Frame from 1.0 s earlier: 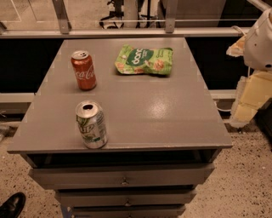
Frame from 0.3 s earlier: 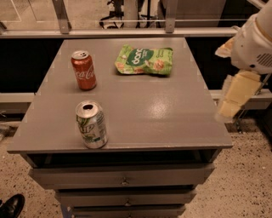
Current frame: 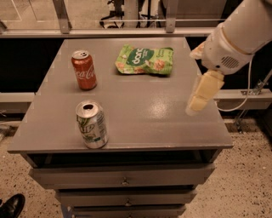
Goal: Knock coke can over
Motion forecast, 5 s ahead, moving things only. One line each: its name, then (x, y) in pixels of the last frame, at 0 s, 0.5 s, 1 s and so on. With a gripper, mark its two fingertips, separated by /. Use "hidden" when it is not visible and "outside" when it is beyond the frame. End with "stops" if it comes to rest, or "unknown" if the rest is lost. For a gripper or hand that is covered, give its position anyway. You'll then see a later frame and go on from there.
red coke can: (84, 71) (84, 71) (84, 71) (84, 71) (84, 71) (84, 71) (86, 70) (90, 69) (109, 58) (127, 59) (134, 64)
robot gripper: (191, 111)/(191, 55) (160, 103)/(164, 54) (142, 99)/(150, 52) (121, 92)/(132, 49) (100, 84)/(114, 43) (81, 85)/(97, 48) (76, 82)/(89, 54) (78, 78)/(85, 60) (96, 66)/(102, 52) (115, 69)/(121, 56) (124, 75)/(129, 62)

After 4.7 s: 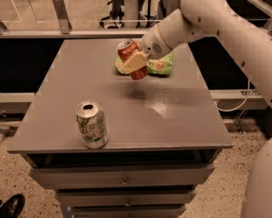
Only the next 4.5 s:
red coke can: (133, 60) (135, 67) (137, 74) (137, 80) (138, 83) (136, 86) stops
robot gripper: (122, 70)/(127, 57) (125, 78)/(130, 64) (129, 86)/(132, 70) (130, 93)/(133, 76) (131, 98)/(134, 77) (130, 105)/(126, 74) (129, 108)/(122, 73) (128, 108)/(120, 74) (129, 107)/(122, 73) (136, 103)/(133, 65)

